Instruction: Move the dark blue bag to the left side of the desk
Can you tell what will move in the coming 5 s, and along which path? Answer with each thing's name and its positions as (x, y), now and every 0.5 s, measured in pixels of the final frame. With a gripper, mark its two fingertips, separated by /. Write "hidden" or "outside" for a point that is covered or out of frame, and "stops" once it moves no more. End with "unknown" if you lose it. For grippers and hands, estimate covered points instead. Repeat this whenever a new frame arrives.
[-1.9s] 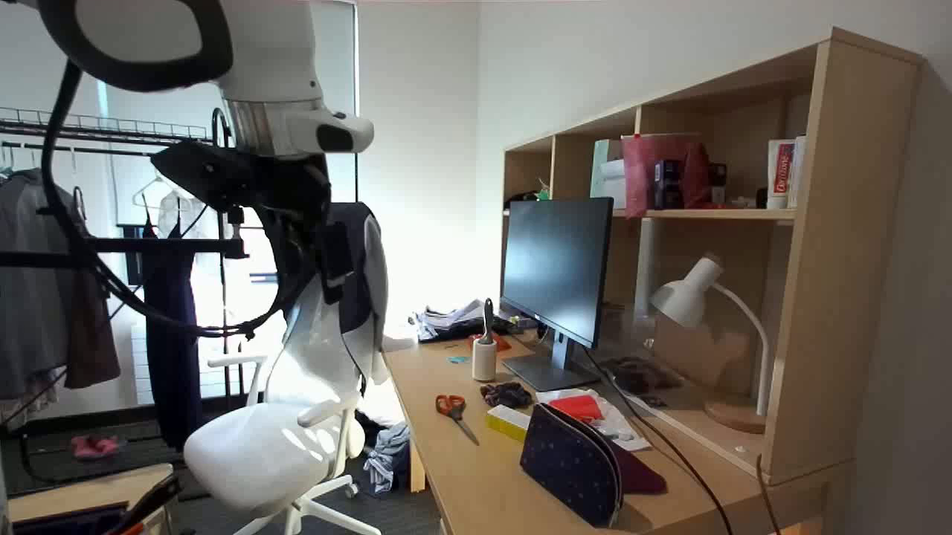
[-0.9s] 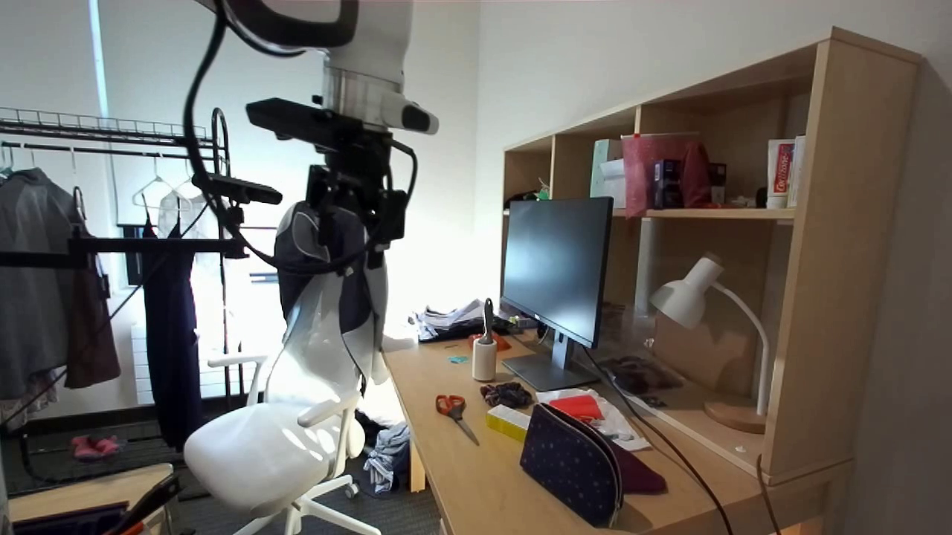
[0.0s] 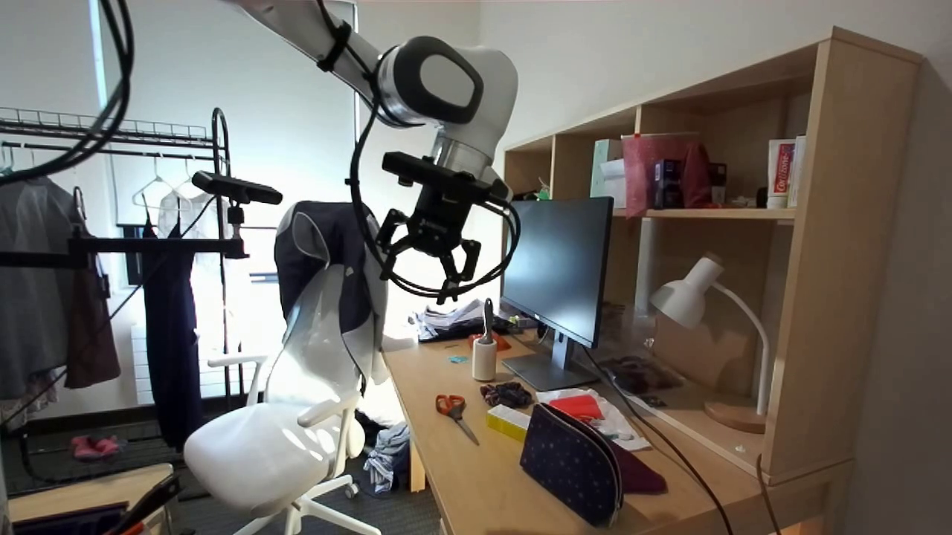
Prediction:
dark blue patterned pouch: (571, 464) (571, 464) (571, 464) (571, 464) (571, 464) (571, 464) (571, 464) (569, 461) (565, 457) (556, 448) (523, 416)
gripper: (438, 304)/(387, 282) (460, 308)/(405, 289) (515, 333)/(469, 322) (525, 333)/(485, 325) (545, 354)/(505, 349) (589, 390)/(551, 401) (594, 420)/(557, 434) (586, 430)/(555, 442) (572, 430)/(559, 434) (551, 423)/(548, 423) (519, 396)/(515, 396)

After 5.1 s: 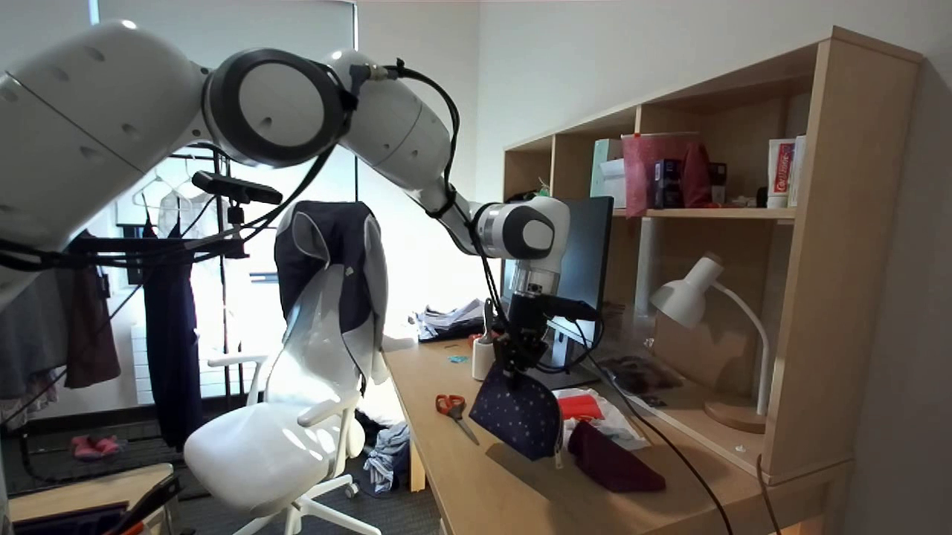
dark blue patterned pouch: (518, 412) (512, 398) (514, 384) (499, 357) (500, 357) (496, 354) (494, 356) (486, 363) (473, 368) (466, 369) (464, 371)
gripper: (515, 390)/(511, 390) (509, 376)/(505, 376) (510, 369)/(507, 369) (493, 342)/(491, 341) (496, 344)/(494, 344) (490, 337)/(487, 337) (489, 339)/(486, 340) (479, 350)/(476, 350) (465, 351)/(462, 352) (456, 358)/(454, 359) (453, 359)/(452, 360)

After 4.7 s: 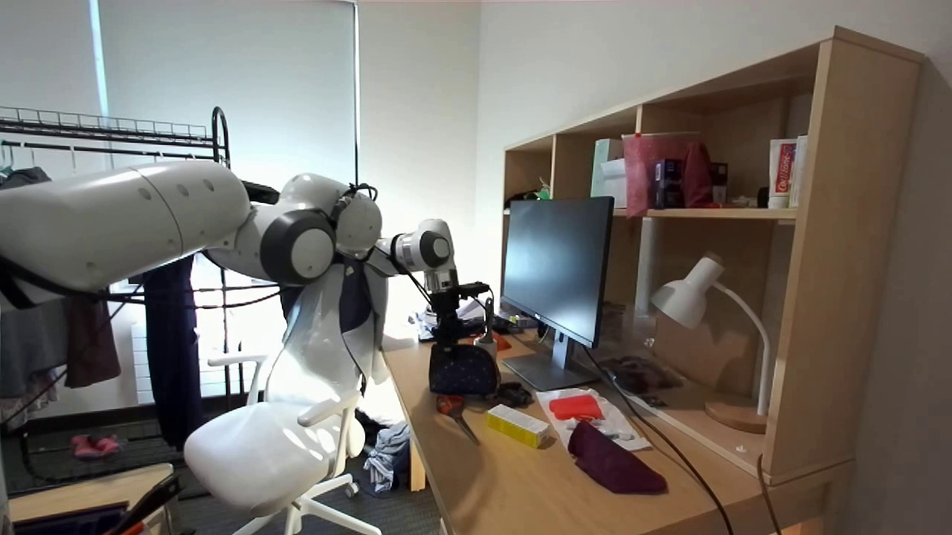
gripper: (455, 358)/(453, 359) (454, 359)/(452, 361) (462, 351)/(453, 357) (465, 336)/(445, 343) (464, 336)/(435, 342) (468, 327)/(437, 333) (469, 325)/(438, 332) (458, 283)/(427, 294) (450, 262)/(423, 275) (463, 236)/(437, 250) (466, 223)/(441, 238)

